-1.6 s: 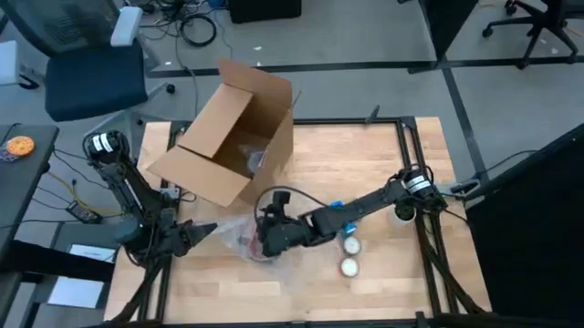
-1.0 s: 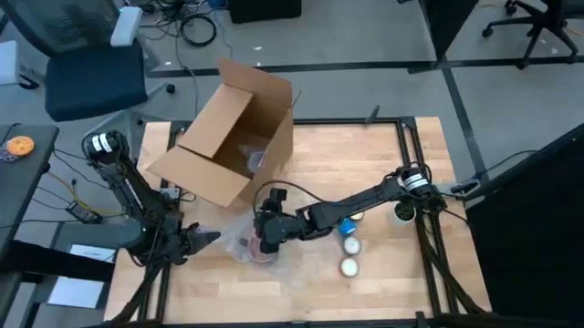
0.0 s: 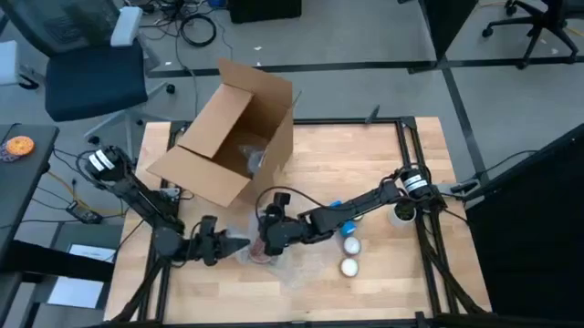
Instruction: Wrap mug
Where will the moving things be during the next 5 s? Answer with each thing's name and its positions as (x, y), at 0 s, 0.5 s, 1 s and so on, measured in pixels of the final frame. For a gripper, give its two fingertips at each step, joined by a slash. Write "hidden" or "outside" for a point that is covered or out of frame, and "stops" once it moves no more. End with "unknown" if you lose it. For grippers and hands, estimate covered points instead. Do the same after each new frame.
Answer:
left gripper: (250, 241)/(250, 242) (256, 246)/(256, 248) (262, 252)/(262, 254) (268, 258)/(268, 259) (271, 259)/(271, 261) (272, 258)/(272, 260) (272, 256)/(272, 258) (273, 254)/(273, 256) (274, 255)/(274, 257) (276, 258)/(276, 260) (278, 260)/(278, 263)
right gripper: (257, 237)/(259, 245) (260, 237)/(262, 245) (264, 237)/(265, 246) (271, 238)/(273, 248) (288, 242)/(288, 255) (287, 238)/(287, 249) (271, 226)/(272, 229) (264, 218)/(265, 221) (264, 215)/(265, 218) (267, 212)/(268, 219) (273, 213)/(273, 224)

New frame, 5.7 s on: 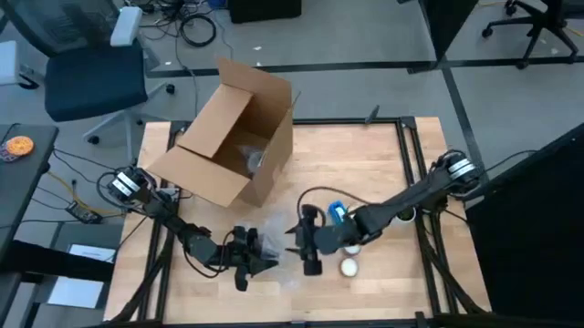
left gripper: (278, 257)/(278, 263) (277, 256)/(275, 269) (279, 263)/(270, 283) (281, 268)/(273, 288) (283, 268)/(275, 291) (279, 265)/(272, 289) (269, 258)/(263, 284) (265, 256)/(260, 280) (261, 254)/(257, 276) (259, 252)/(256, 273) (262, 248)/(260, 269)
right gripper: (285, 232)/(285, 250) (269, 236)/(276, 253) (266, 238)/(275, 254) (268, 236)/(276, 252) (271, 234)/(276, 250) (269, 235)/(271, 251) (265, 239)/(268, 254) (263, 239)/(267, 254) (261, 238)/(266, 254) (260, 238)/(266, 254) (266, 237)/(272, 254)

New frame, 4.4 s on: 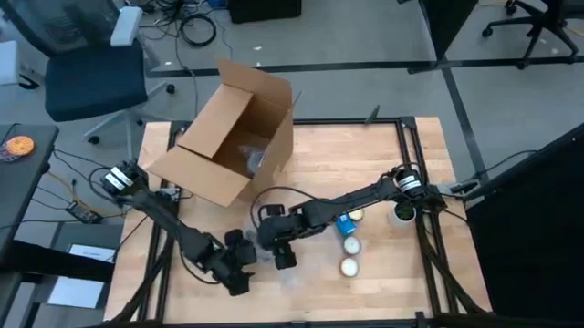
clear bubble wrap sheet: (285, 249) (287, 248) (290, 246) (292, 245) (292, 245) (293, 245) (297, 243) stops
left gripper: (258, 252)/(255, 273) (261, 249)/(260, 270) (264, 246)/(264, 266) (266, 244)/(266, 264) stops
right gripper: (259, 238)/(266, 254) (265, 237)/(271, 254) (271, 236)/(276, 254) (275, 235)/(281, 253) (281, 238)/(287, 256) (288, 240)/(294, 258) (286, 235)/(291, 252) (292, 239)/(296, 257) (305, 247)/(308, 265) (314, 253)/(316, 272) (312, 252)/(314, 271)

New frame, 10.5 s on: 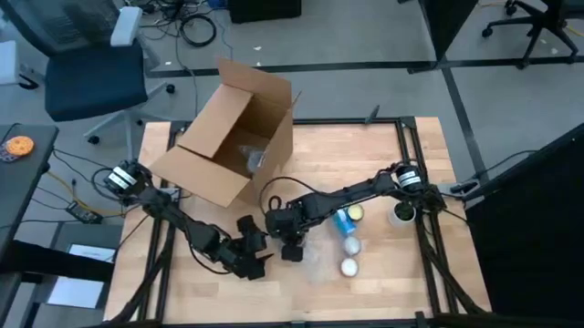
pink mug: (283, 241) (283, 241) (287, 240) (292, 239) stops
left gripper: (274, 233)/(275, 253) (273, 232)/(274, 252) (276, 230)/(278, 249) (280, 228)/(283, 246) (279, 228)/(281, 246) (278, 232)/(281, 252) (285, 239)/(289, 262) (299, 249)/(299, 267) (298, 238)/(294, 256) (296, 232)/(291, 248) (295, 238)/(293, 245)
right gripper: (286, 231)/(289, 249) (287, 237)/(291, 256) (289, 237)/(292, 256) (291, 235)/(293, 253) (298, 235)/(300, 253) (304, 232)/(305, 251) (326, 228)/(326, 248) (359, 225)/(352, 244) (361, 230)/(356, 249) (355, 232)/(350, 252) (345, 234)/(343, 253)

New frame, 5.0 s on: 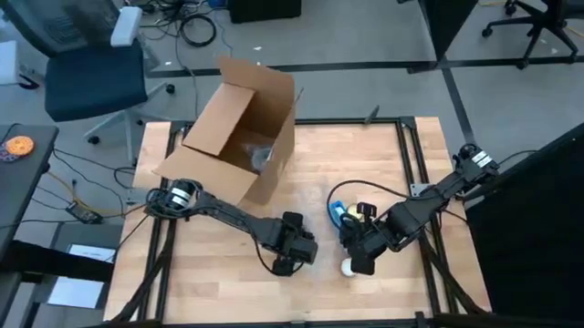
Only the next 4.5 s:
pink mug: (296, 240) (283, 249) (269, 259) (257, 269) (251, 272) stops
clear bubble wrap sheet: (311, 235) (300, 245) (291, 256) (284, 266) (282, 271) stops
left gripper: (296, 238)/(293, 245) (283, 249)/(279, 256) (268, 261)/(264, 267) (256, 272)/(251, 277) (250, 275)/(245, 281) (247, 273)/(242, 279) (245, 272)/(240, 278) (244, 271)/(239, 278) (237, 268)/(235, 280) (230, 265)/(230, 282)
right gripper: (345, 234)/(343, 253) (327, 230)/(325, 249) (315, 230)/(315, 249) (310, 231)/(310, 250) (309, 223)/(308, 243) (314, 224)/(310, 243) (318, 226)/(311, 243) (315, 226)/(309, 242) (298, 231)/(297, 241) (282, 235)/(285, 240)

